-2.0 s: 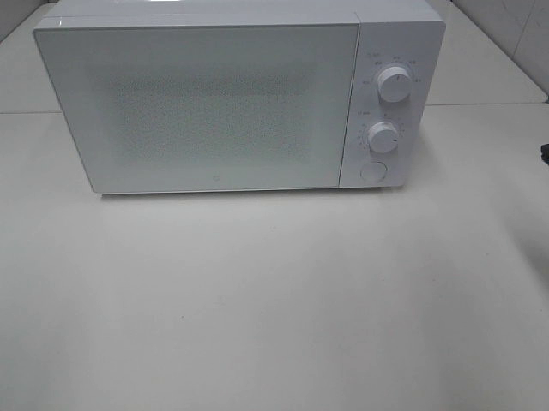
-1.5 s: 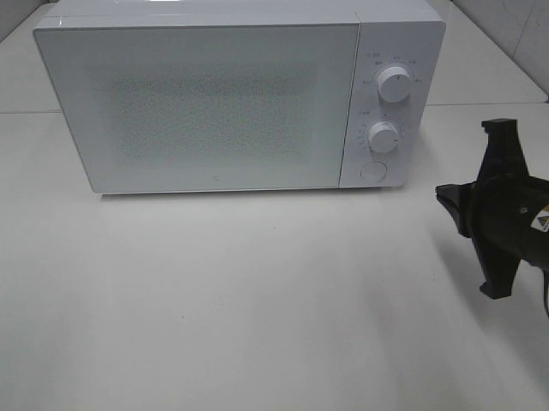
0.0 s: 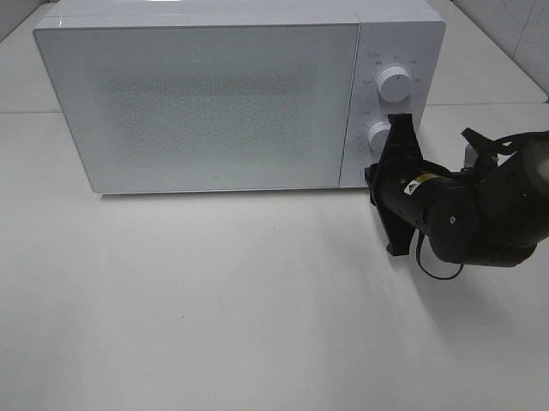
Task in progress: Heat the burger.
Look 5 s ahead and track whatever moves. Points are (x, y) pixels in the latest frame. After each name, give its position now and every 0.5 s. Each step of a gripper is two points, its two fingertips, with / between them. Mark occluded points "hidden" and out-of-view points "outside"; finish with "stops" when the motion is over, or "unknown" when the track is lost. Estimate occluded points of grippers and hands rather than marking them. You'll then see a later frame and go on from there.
white microwave door: (208, 110) (208, 110) (208, 110) (208, 110) (203, 116) (174, 149) (145, 181) (137, 189) stops
right gripper: (365, 170)/(367, 177) (366, 158)/(368, 165) (367, 163)/(368, 170) (368, 165)/(369, 172) (367, 165)/(369, 172) (366, 165)/(368, 172) (366, 164)/(367, 171) (370, 159)/(372, 166) (371, 155)/(372, 163) (364, 156)/(367, 164) (372, 168)/(376, 171)

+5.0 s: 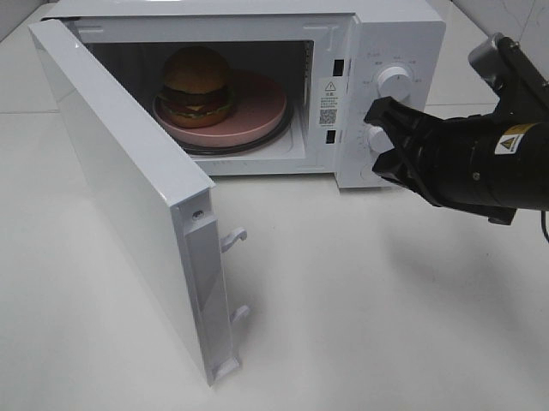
right gripper: (372, 168)/(376, 171) (406, 196)/(410, 202) (428, 204)/(441, 197) (436, 211)/(454, 174) (414, 215)/(425, 152) (367, 198)/(372, 137) (318, 182)/(320, 123) (276, 171)/(278, 116) (255, 175)/(255, 122) (241, 164)/(240, 114) (234, 152)/(234, 106)

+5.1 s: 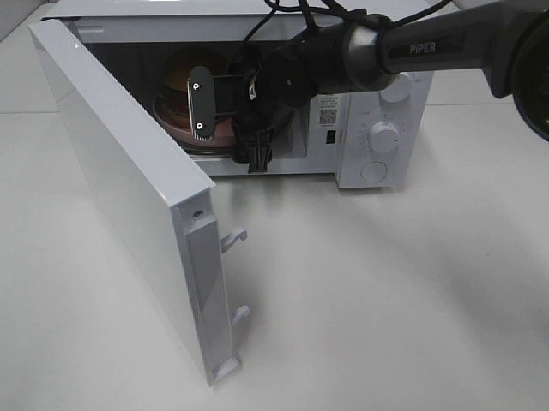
pink plate: (221, 109) (221, 109) (227, 110) (232, 111) (234, 116) (233, 124) (230, 126) (237, 136) (270, 158) (321, 178) (377, 201)
burger: (196, 87) (196, 87) (205, 88) (213, 89) (214, 95) (209, 103) (206, 101) (213, 110) (246, 130) (296, 145) (347, 160)
right gripper: (233, 150)/(233, 104) (228, 144)/(228, 122) (234, 142)/(234, 126) (240, 140)/(240, 130) (243, 145)/(243, 137) (247, 153)/(245, 145) (256, 158)/(254, 149) (274, 168)/(272, 159) (311, 189)/(309, 180) (359, 221)/(355, 209) (418, 273)/(412, 250)

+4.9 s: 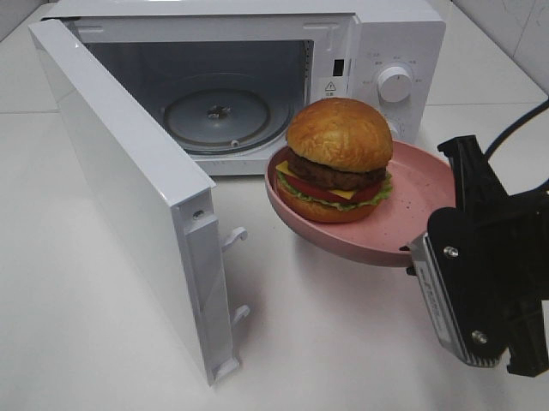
pink plate: (365, 199) (425, 205) (500, 208) (547, 210) (547, 207) hidden hidden hidden hidden hidden (547, 295)
burger: (336, 160) (389, 159) (472, 165) (528, 169) hidden hidden hidden hidden hidden hidden hidden
right gripper: (407, 271)/(401, 248) (465, 281)/(458, 258) outside outside outside outside (547, 257)/(547, 245) (547, 257)/(547, 245) (547, 259)/(547, 247) (547, 295)/(547, 283) (540, 308)/(546, 270)

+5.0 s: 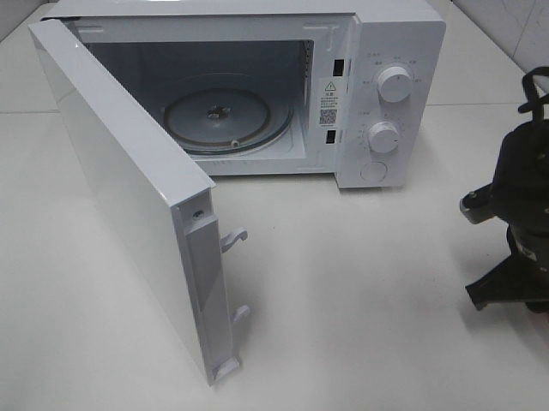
right gripper: (540, 308)/(546, 270) (486, 236)/(519, 231) outside outside outside outside outside outside outside outside outside

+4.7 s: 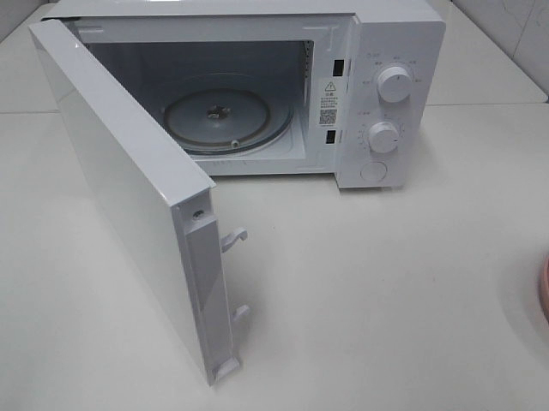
white microwave door: (135, 191) (135, 191) (135, 191) (135, 191) (135, 191) (135, 191) (135, 191) (135, 191) (135, 191) (166, 163) (206, 128)
left gripper: outside outside outside outside outside outside outside outside (47, 95)/(53, 120) (80, 100)/(88, 124) (121, 105)/(131, 129)

